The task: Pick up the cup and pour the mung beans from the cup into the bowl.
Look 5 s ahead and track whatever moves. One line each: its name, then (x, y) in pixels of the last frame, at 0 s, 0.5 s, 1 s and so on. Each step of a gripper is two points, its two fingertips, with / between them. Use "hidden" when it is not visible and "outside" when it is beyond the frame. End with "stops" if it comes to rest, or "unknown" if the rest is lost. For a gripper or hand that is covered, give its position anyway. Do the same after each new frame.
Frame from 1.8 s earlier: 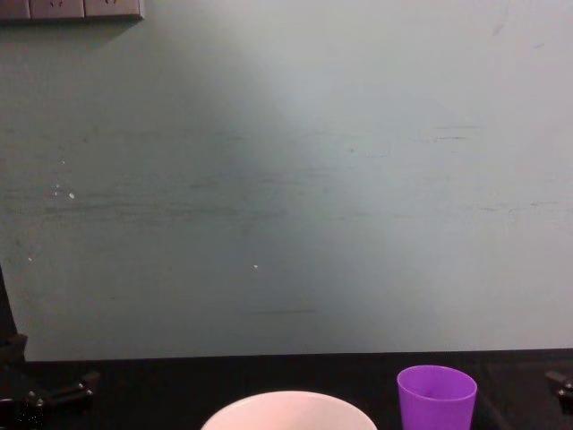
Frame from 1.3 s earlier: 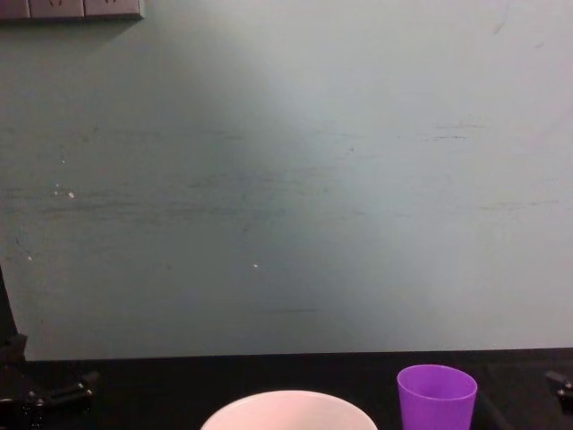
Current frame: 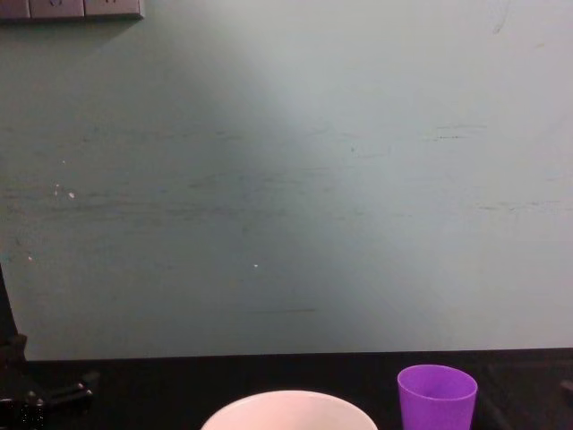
robot's right gripper: (565, 394)/outside outside outside/(556, 412) outside/(506, 412) outside/(490, 399) (424, 428)/(474, 392) (407, 417)/(457, 383) (403, 411)/(455, 375) (404, 416)/(456, 380) (400, 419)/(451, 383) (405, 414)/(445, 386)

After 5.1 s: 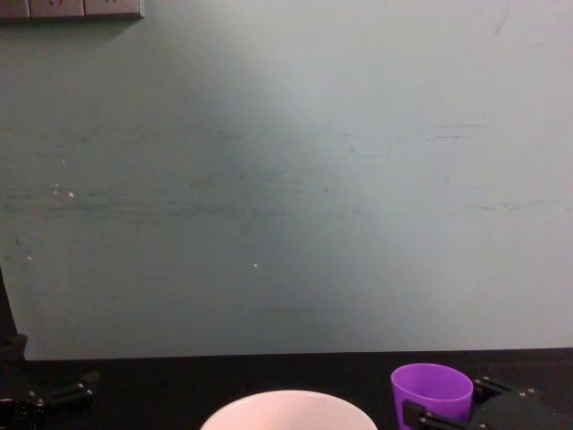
purple plastic cup: (432, 412) (435, 401) (457, 340) (469, 281) (476, 259) stops
robot's right gripper: (405, 413)/(445, 386) (412, 397)/(449, 370) (432, 327)/(469, 304) (445, 256)/(481, 240) (453, 236)/(489, 222) stops

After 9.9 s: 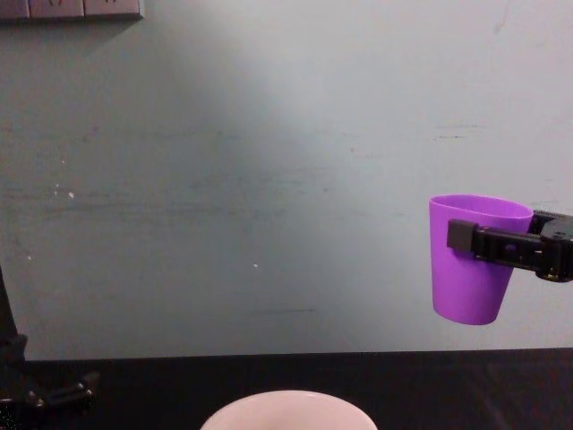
purple plastic cup: (477, 257) (477, 257) (473, 257) (454, 273) (432, 307) (416, 327) (404, 337) (393, 344) (381, 349) (369, 348) (363, 341)
mung beans: hidden hidden hidden hidden hidden hidden (415, 347) (404, 351) (391, 354) (378, 355) (364, 351)
robot's right gripper: (452, 236)/(488, 222) (452, 236)/(488, 222) (452, 236)/(488, 222) (429, 252)/(465, 236) (405, 304)/(440, 271) (396, 342)/(421, 281) (390, 369)/(401, 298) (383, 373)/(386, 302) (371, 380)/(368, 311) (361, 376)/(355, 309) (356, 365)/(347, 300)

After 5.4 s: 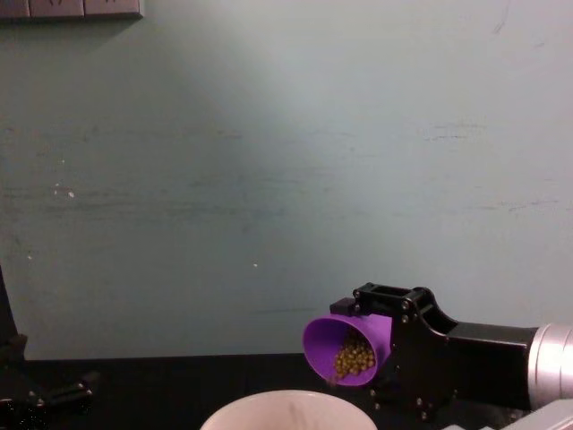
purple plastic cup: (356, 343) (355, 341) (355, 339) (353, 333) (355, 330) (352, 326) (354, 320) (369, 312) (424, 304) (436, 337) (436, 382)
mung beans: (356, 357) (353, 359) (349, 361) (346, 364) (344, 368) hidden hidden hidden hidden hidden hidden
robot's right gripper: (352, 369)/(340, 306) (353, 368)/(339, 307) (352, 366)/(338, 305) (351, 365)/(335, 306) (353, 361)/(335, 304) (351, 359)/(331, 305) (348, 356)/(325, 306) (364, 338)/(358, 274) (410, 306)/(438, 254) (424, 356)/(455, 329) (414, 375)/(445, 345)

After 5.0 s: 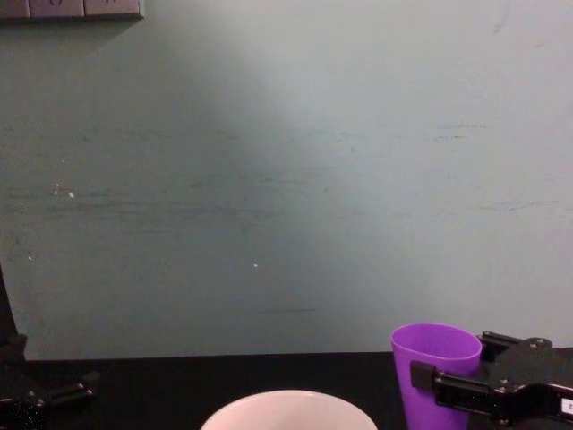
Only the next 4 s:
purple plastic cup: (436, 382) (439, 401) (438, 413) (437, 421) (441, 426) stops
robot's right gripper: (414, 375)/(445, 345) (418, 399)/(451, 374) (417, 408)/(450, 383) (413, 423)/(445, 396) (409, 426)/(452, 390) (410, 418)/(454, 382) (420, 346)/(466, 318) (533, 240)/outside outside

